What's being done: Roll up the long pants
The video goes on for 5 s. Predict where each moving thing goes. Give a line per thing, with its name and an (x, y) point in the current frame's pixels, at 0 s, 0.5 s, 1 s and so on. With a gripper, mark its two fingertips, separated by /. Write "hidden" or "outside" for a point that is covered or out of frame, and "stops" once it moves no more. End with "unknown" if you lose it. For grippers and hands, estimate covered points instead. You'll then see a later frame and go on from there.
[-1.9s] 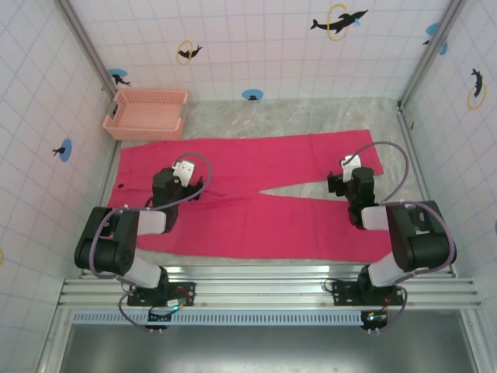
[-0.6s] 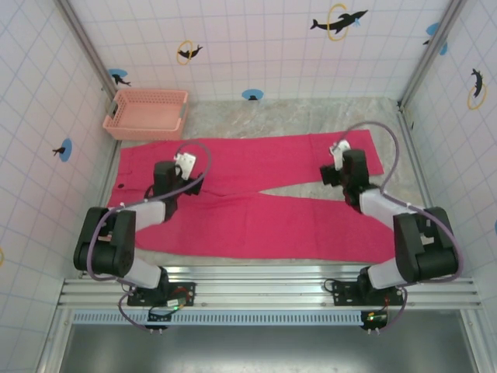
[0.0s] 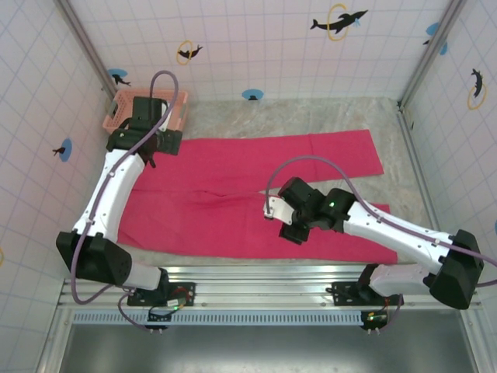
pink long pants: (242, 197) (242, 197) (242, 197) (242, 197) (242, 191) (243, 188) (243, 186) (246, 182) (247, 177) (245, 174) (244, 173)
robot's left gripper: (143, 131)/(173, 139) (137, 140)/(169, 144) (138, 145)/(170, 149) (136, 148)/(168, 153) (175, 176)/(193, 194) (191, 194)/(206, 213) (196, 200)/(210, 218) (195, 203)/(195, 203) (190, 154)/(191, 154) (187, 143)/(192, 149) (182, 140)/(200, 155)
robot's right gripper: (281, 235)/(287, 214) (278, 257)/(282, 241) (278, 258)/(282, 246) (281, 246)/(281, 246) (267, 205)/(267, 205) (269, 192)/(269, 192) (267, 183)/(267, 182) (274, 176)/(274, 176) (273, 155)/(274, 155) (280, 140)/(288, 139) (269, 177)/(279, 169)

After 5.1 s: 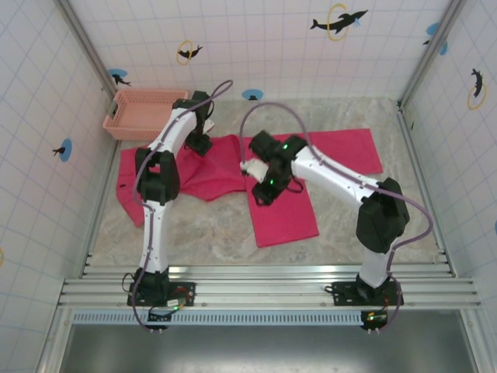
pink long pants: (244, 173) (244, 173) (244, 173) (241, 168) (241, 166) stops
robot's left gripper: (181, 140)/(201, 154) (176, 133)/(200, 146) (174, 144)/(197, 157) (173, 144)/(195, 158) (172, 148)/(195, 162) (167, 159)/(189, 175) (158, 166)/(176, 185) (169, 196)/(179, 207) (159, 209)/(170, 218) (158, 209)/(158, 209) (152, 192)/(152, 192)
robot's right gripper: (260, 202)/(269, 192) (263, 242)/(271, 232) (258, 245)/(263, 238) (301, 195)/(302, 194) (354, 145)/(355, 145) (372, 121)/(373, 121) (358, 121)/(368, 122) (352, 120)/(361, 121) (352, 115)/(361, 116) (350, 114)/(359, 114) (348, 117)/(357, 116)

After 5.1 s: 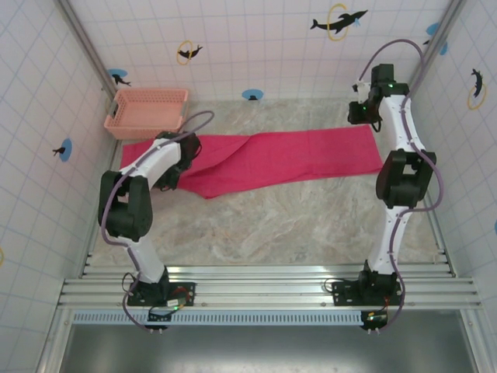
pink long pants: (241, 162) (240, 159) (241, 161) (241, 161) (241, 161) (241, 160) (252, 161) (289, 166) (290, 166) (275, 169) (269, 173)
robot's left gripper: (148, 185)/(148, 185) (125, 143)/(125, 143) (129, 143)/(146, 149) (153, 144)/(178, 153) (181, 153)/(205, 160) (199, 154)/(223, 159) (227, 168)/(251, 171) (279, 173)/(302, 168) (271, 147)/(288, 133) (187, 147)/(205, 130) (183, 166)/(203, 152)
robot's right gripper: (348, 119)/(357, 118) (348, 137)/(358, 136) (362, 154)/(375, 156) (367, 172)/(378, 179) (369, 164)/(379, 172) (372, 160)/(373, 161) (393, 131)/(395, 133) (411, 118)/(413, 119) (363, 96)/(365, 97) (274, 108)/(276, 108) (219, 161)/(222, 160)

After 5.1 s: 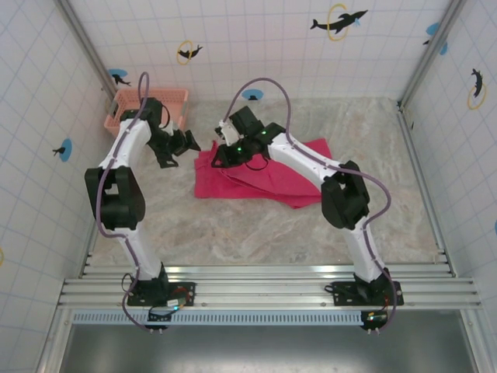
robot's left gripper: (179, 164)/(199, 150) (177, 173)/(197, 159) (195, 175)/(218, 168) (212, 185)/(235, 177) (214, 187)/(237, 181) (216, 169)/(238, 161) (249, 137)/(262, 119) (266, 128)/(273, 110) (239, 113)/(249, 97) (203, 133)/(226, 132) (199, 154)/(222, 157)
robot's right gripper: (213, 164)/(217, 164) (200, 157)/(207, 156) (303, 133)/(314, 134) (324, 157)/(335, 159) (324, 159)/(328, 159) (326, 179)/(327, 179) (288, 217)/(291, 217) (265, 205)/(276, 203) (296, 225)/(302, 211) (292, 228)/(295, 213) (287, 223)/(287, 219)

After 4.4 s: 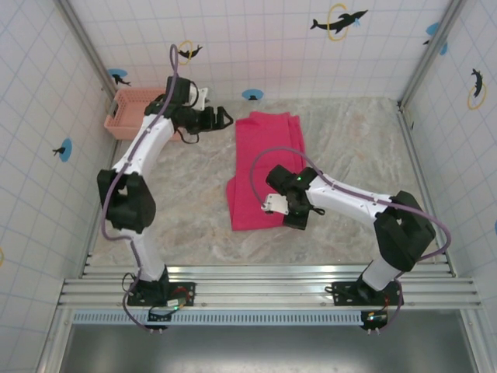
pink long pants: (269, 173) (267, 172) (264, 172) (260, 172) (259, 172) (259, 172) (260, 171) (261, 170) (260, 170) (262, 164) (262, 161)
robot's left gripper: (211, 126)/(232, 122) (198, 152)/(221, 155) (200, 158)/(222, 166) (204, 163)/(225, 174) (228, 181)/(236, 187) (233, 197)/(238, 200) (237, 190)/(241, 193) (235, 192)/(240, 194) stops
robot's right gripper: (294, 227)/(297, 212) (287, 226)/(288, 216) (272, 221)/(272, 219) (263, 204)/(264, 203) (267, 201)/(267, 201) (266, 201)/(267, 201) (298, 176)/(305, 171) (279, 210)/(286, 205) (273, 212)/(277, 209) (283, 188)/(283, 188) (297, 187)/(305, 180)

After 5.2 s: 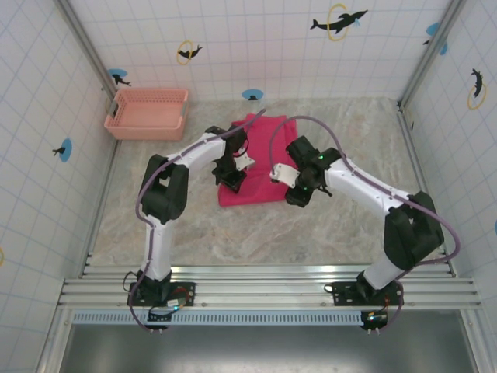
pink long pants: (261, 161) (260, 161) (254, 158) (255, 169) (256, 191) (256, 187) (256, 188) (257, 185) (257, 184) (257, 184) (252, 179)
robot's left gripper: (232, 189)/(236, 192) (230, 188)/(236, 192) (224, 187)/(230, 191) (218, 181)/(229, 188) (207, 166)/(220, 176) (215, 174)/(224, 182) (224, 185)/(232, 192) stops
robot's right gripper: (290, 202)/(296, 188) (280, 208)/(281, 192) (270, 193)/(271, 186) (264, 200)/(264, 197) (262, 221)/(262, 220) (262, 207)/(264, 207) (264, 208)/(265, 208) (271, 200)/(275, 198) (277, 213)/(284, 191) (274, 227)/(276, 204) (269, 210)/(269, 201)

